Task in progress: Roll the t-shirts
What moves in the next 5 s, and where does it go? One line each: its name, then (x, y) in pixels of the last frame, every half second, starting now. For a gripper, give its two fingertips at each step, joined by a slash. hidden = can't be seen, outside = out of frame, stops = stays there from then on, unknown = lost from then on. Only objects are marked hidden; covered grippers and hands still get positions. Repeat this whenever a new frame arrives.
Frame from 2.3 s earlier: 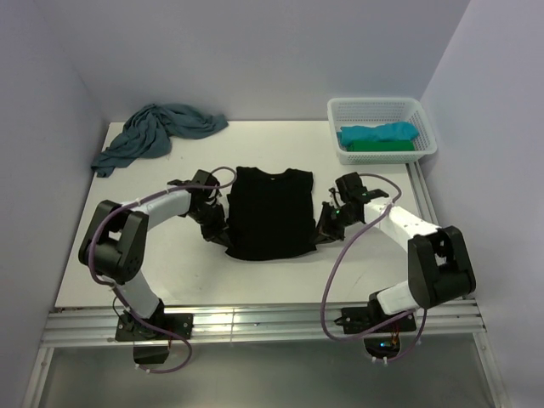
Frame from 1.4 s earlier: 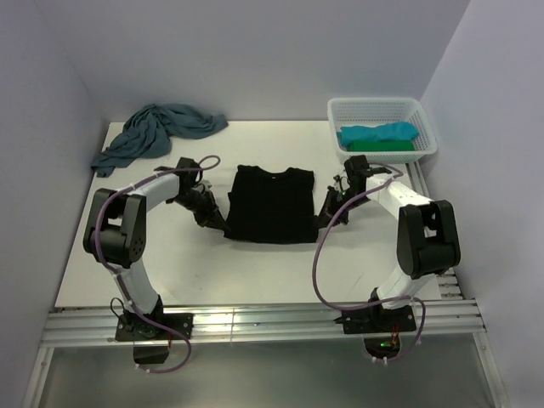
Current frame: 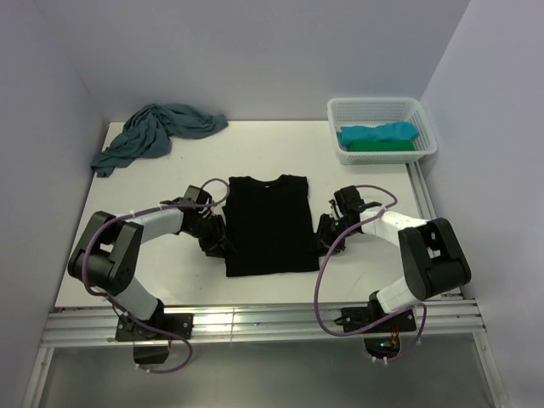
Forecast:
black t-shirt: (269, 227) (269, 229) (264, 228) (269, 220) stops
robot's left gripper: (229, 256)/(236, 251) (234, 258)/(234, 258) (229, 257)/(229, 257) (231, 241)/(231, 241) (228, 232)/(228, 232) (228, 230)/(228, 230) stops
robot's right gripper: (310, 252)/(315, 254) (311, 249)/(311, 249) (306, 241)/(306, 241) (303, 243)/(313, 248) (286, 235)/(299, 230) (258, 257)/(266, 244) (247, 263)/(260, 239) (244, 255)/(255, 234) (245, 251)/(257, 229) (248, 252)/(259, 232) (244, 247)/(256, 228)

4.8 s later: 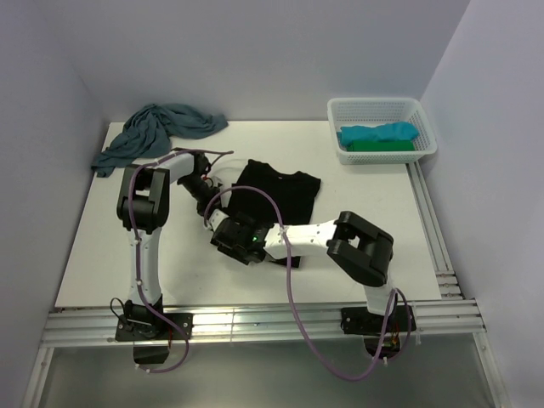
black t-shirt: (270, 215) (263, 220) (255, 226) (252, 227) (251, 216) (250, 211) stops
robot's left gripper: (225, 227)/(226, 227) (212, 223)/(221, 218) (178, 195)/(188, 186) (182, 197)/(191, 187) (182, 200)/(190, 190) (189, 215)/(200, 197) (202, 206)/(212, 190) (210, 197)/(213, 192) stops
robot's right gripper: (246, 250)/(257, 231) (247, 237)/(247, 236) (221, 247)/(222, 246) (221, 243)/(222, 244) (215, 220)/(216, 221) (212, 211)/(213, 212) (212, 210)/(213, 211) (212, 210)/(213, 211) (209, 205)/(218, 215) (221, 210)/(237, 216) (220, 213)/(240, 216)

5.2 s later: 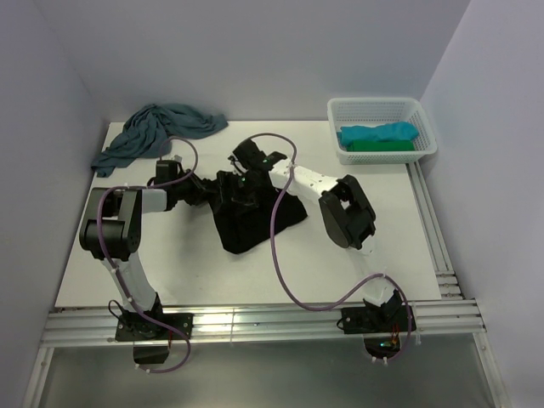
robot's left gripper: (213, 195)/(216, 192) (213, 195)/(215, 191) (212, 195)/(215, 191) (213, 196)/(216, 192) (210, 195)/(221, 183) (208, 197)/(219, 184) (202, 196)/(211, 183) (212, 201)/(220, 189) (217, 195)/(221, 188) (217, 191)/(221, 186) (220, 190)/(224, 186)
robot's right gripper: (216, 212)/(235, 214) (212, 220)/(231, 217) (221, 232)/(229, 229) (239, 233)/(239, 233) (236, 233)/(236, 233) (242, 232)/(242, 232) (244, 229)/(244, 229) (245, 229)/(245, 229) (245, 229)/(245, 229) (246, 228)/(252, 234) (255, 236)/(260, 238)

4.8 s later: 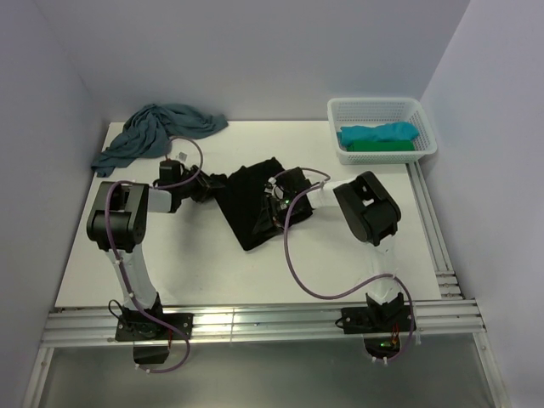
black t-shirt: (261, 201) (261, 201) (261, 201) (261, 202) (261, 203) (261, 203) (262, 203) (264, 203) (267, 202) (274, 202) (278, 202)
robot's left gripper: (219, 190)/(223, 186) (220, 190)/(224, 186) (220, 189)/(224, 186) (220, 192)/(223, 188) (221, 195)/(225, 191) (222, 196)/(225, 192) (222, 196)/(226, 192) (222, 201)/(232, 188) (214, 189)/(224, 170) (217, 200)/(226, 183) (234, 195)/(244, 182)
robot's right gripper: (253, 235)/(257, 238) (257, 223)/(268, 226) (219, 210)/(236, 202) (228, 222)/(245, 210) (221, 227)/(237, 213) (229, 223)/(242, 210) (234, 216)/(238, 211) (235, 216)/(236, 215) (240, 214)/(242, 213) (247, 208)/(248, 208) (252, 208)/(253, 209)

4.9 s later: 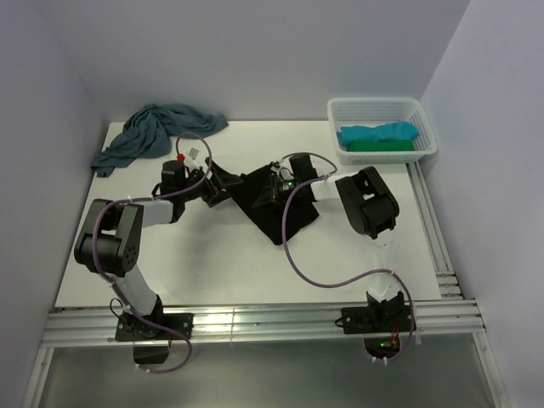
robot's left gripper: (232, 194)/(241, 181) (238, 205)/(251, 192) (242, 200)/(255, 189) (242, 197)/(252, 188) (241, 193)/(248, 185) (247, 188)/(248, 187) (249, 185)/(249, 185) (249, 186)/(250, 185) stops
robot's right gripper: (252, 209)/(253, 210) (256, 208)/(257, 210) (257, 209)/(258, 210) (259, 208)/(259, 210) (259, 209)/(260, 210) (260, 210)/(260, 211) (260, 208)/(270, 216) (262, 228)/(276, 230) (265, 237)/(268, 238) (266, 238)/(272, 242) (277, 229)/(292, 232)

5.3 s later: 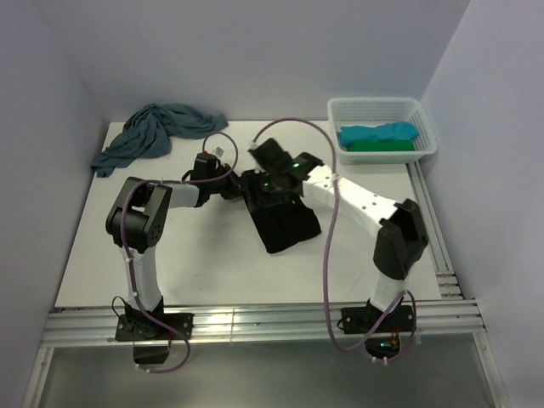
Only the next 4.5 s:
robot's left gripper: (251, 190)/(251, 189) (250, 190)/(251, 189) (250, 190)/(251, 190) (250, 191)/(251, 190) (251, 191)/(251, 190) (251, 191)/(252, 190) (245, 193)/(251, 186) (240, 175)/(247, 165) (247, 197)/(255, 188) (259, 199)/(269, 192)
robot's right gripper: (251, 208)/(268, 204) (248, 224)/(263, 217) (251, 225)/(266, 216) (254, 230)/(269, 220) (264, 224)/(271, 219) (265, 223)/(271, 220) (267, 221)/(271, 221) (268, 223)/(270, 225) (275, 223)/(276, 226) (276, 225)/(277, 227)

